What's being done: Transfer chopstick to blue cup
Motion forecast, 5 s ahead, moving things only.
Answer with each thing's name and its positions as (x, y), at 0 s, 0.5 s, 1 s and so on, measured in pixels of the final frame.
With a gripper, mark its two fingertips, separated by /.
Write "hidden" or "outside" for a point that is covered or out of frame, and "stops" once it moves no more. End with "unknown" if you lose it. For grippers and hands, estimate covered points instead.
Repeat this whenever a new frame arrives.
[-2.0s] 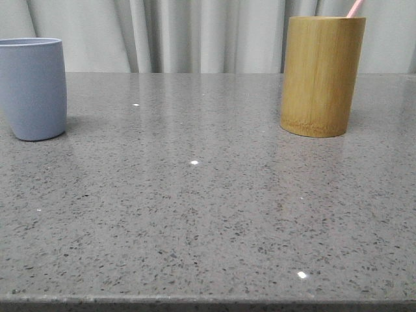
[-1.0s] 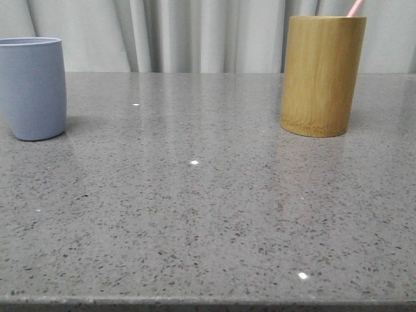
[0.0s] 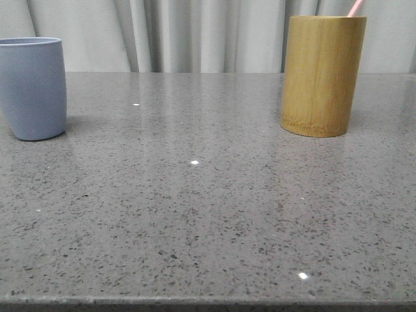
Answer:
blue cup: (32, 88) (32, 88) (32, 88) (32, 88) (32, 88) (32, 88) (35, 77) (69, 72) (121, 75) (174, 78) (162, 81)
black gripper: outside outside outside outside outside (0, 60)/(16, 57) (0, 48)/(12, 45) (33, 43)/(44, 40) (88, 48)/(99, 44) (143, 52)/(154, 49) (133, 53)/(144, 51)

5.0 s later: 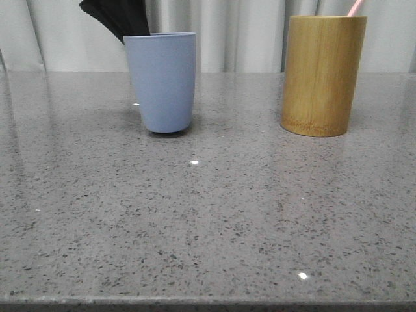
black gripper: (133, 53)/(144, 51) (132, 57)/(144, 55) (118, 58)/(159, 56) outside outside outside outside outside outside outside outside

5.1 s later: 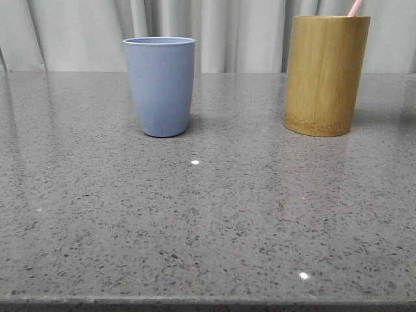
pink chopstick: (350, 17) (322, 8) hidden (173, 21) (176, 29) (169, 31) stops

